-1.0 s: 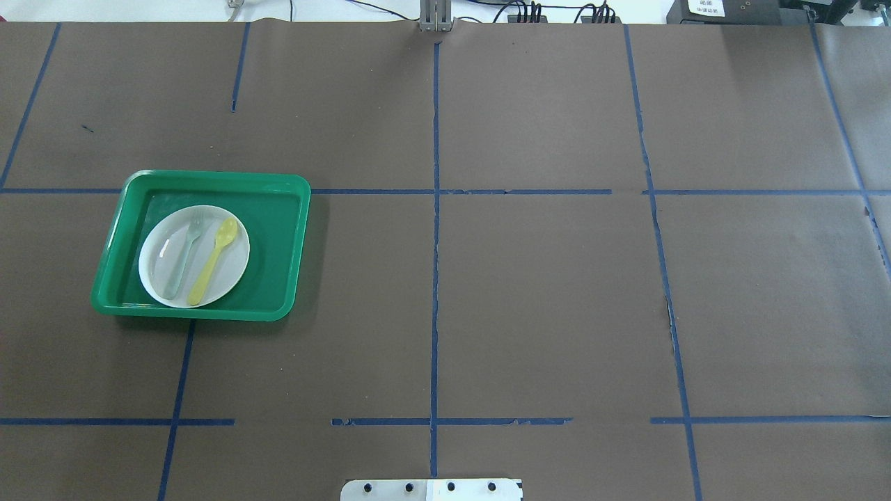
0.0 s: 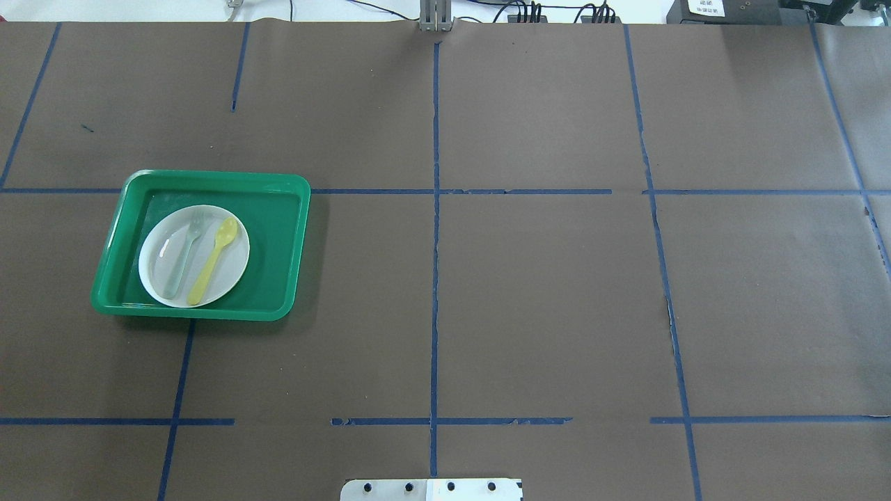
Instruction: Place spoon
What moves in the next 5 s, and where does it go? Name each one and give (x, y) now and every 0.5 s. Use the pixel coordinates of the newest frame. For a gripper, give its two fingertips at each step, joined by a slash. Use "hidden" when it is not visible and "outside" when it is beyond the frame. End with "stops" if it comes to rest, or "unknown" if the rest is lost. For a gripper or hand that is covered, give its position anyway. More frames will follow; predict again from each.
yellow plastic spoon: (214, 259) (214, 259) (214, 259) (214, 259) (214, 259) (214, 259) (214, 259) (214, 250) (214, 237) (228, 230) (255, 228)
robot's left gripper: outside outside outside (99, 191)/(146, 201) (163, 220)/(204, 231) (189, 240)/(224, 249) (198, 249)/(228, 258) (205, 253)/(221, 258) (212, 247)/(220, 249) (223, 212)/(231, 212) (263, 226)/(270, 225)

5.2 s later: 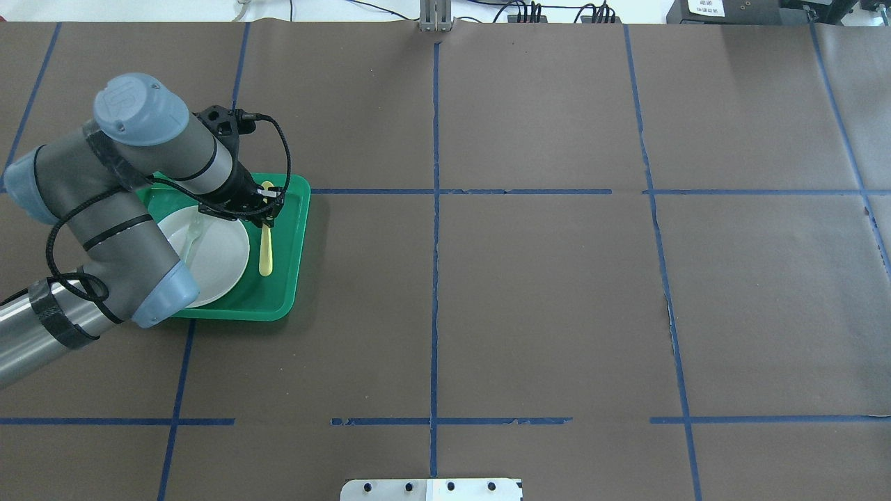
yellow plastic spoon: (266, 227) (274, 250) stops
robot's left gripper: (267, 238)/(275, 237) (268, 247)/(276, 247) (242, 226)/(282, 223) (159, 125)/(213, 118) outside/(20, 100) outside outside outside outside outside outside

